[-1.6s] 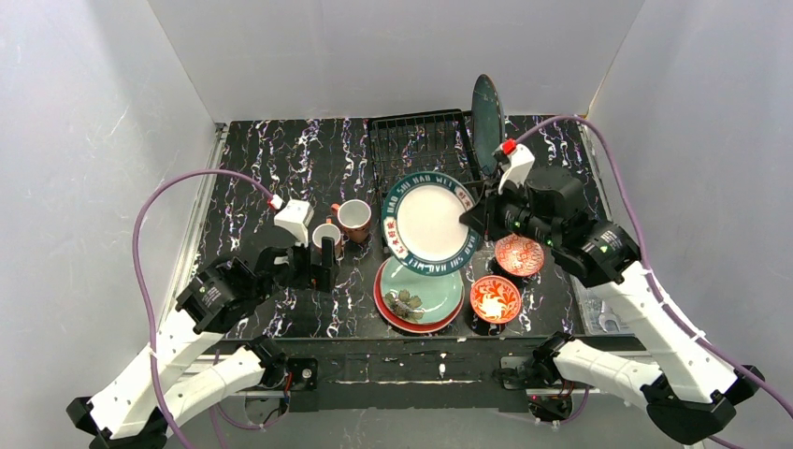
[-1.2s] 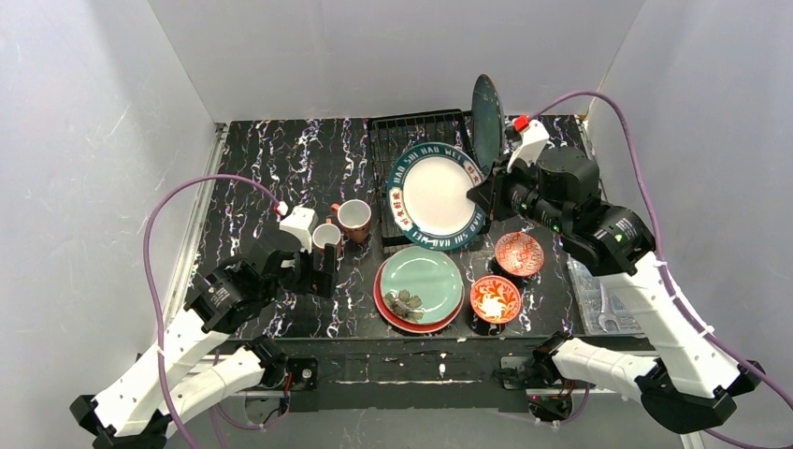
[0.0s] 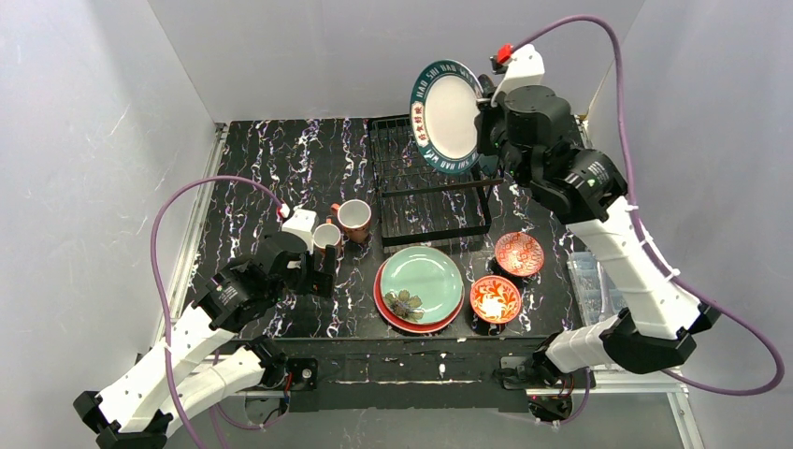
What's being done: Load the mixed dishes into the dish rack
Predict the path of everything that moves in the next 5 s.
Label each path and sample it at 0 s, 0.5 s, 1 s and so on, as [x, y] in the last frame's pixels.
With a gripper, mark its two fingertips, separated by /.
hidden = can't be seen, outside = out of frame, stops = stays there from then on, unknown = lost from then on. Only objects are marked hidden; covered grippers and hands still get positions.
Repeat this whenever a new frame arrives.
robot's right gripper: [479, 118]/[479, 118] [450, 119]/[451, 119] [465, 106]/[465, 106] [477, 109]/[478, 109] [481, 111]/[482, 111] [480, 120]/[481, 120] [479, 125]/[480, 125] [480, 127]/[480, 127] [478, 121]/[478, 121] [476, 110]/[477, 110] [483, 99]/[484, 99]

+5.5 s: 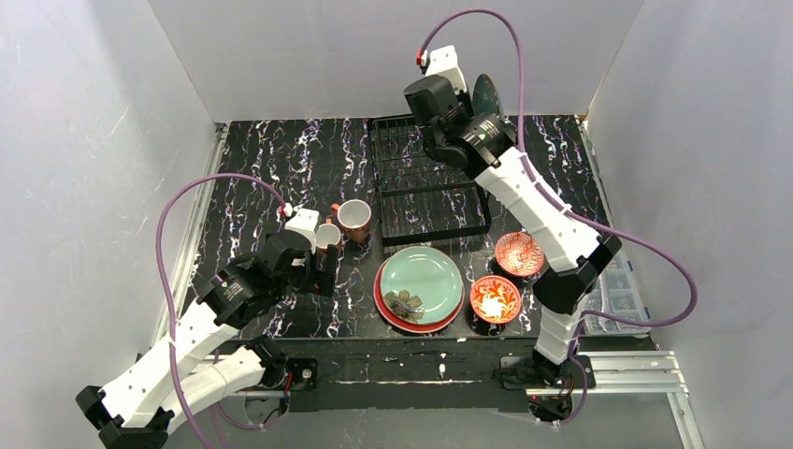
robot's left gripper: [295, 265]/[334, 274] [295, 266]/[334, 274] [295, 266]/[334, 275] [295, 266]/[334, 274] [295, 266]/[334, 275] [299, 268]/[338, 277] [312, 277]/[350, 283] [332, 287]/[361, 286] [351, 291]/[372, 289] [362, 292]/[380, 290] [370, 294]/[383, 292]
robot's right gripper: [468, 115]/[469, 115] [477, 117]/[477, 116] [477, 125]/[477, 125] [472, 131]/[473, 131] [462, 142]/[475, 140] [468, 144]/[487, 142] [474, 174]/[494, 170] [463, 231]/[480, 225] [456, 262]/[472, 257] [453, 267]/[466, 264] [455, 272]/[466, 269]

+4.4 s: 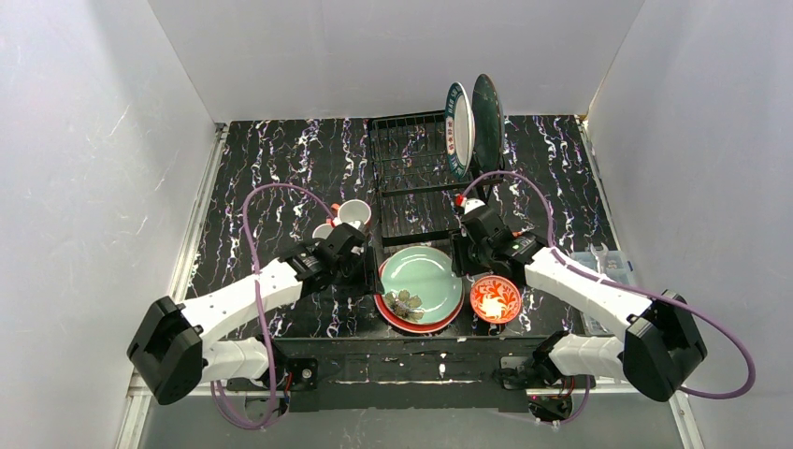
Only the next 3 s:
robot's left gripper: [365, 292]/[381, 290] [372, 295]/[384, 293] [377, 294]/[385, 293] [382, 295]/[387, 294] [388, 292]/[391, 291] stops

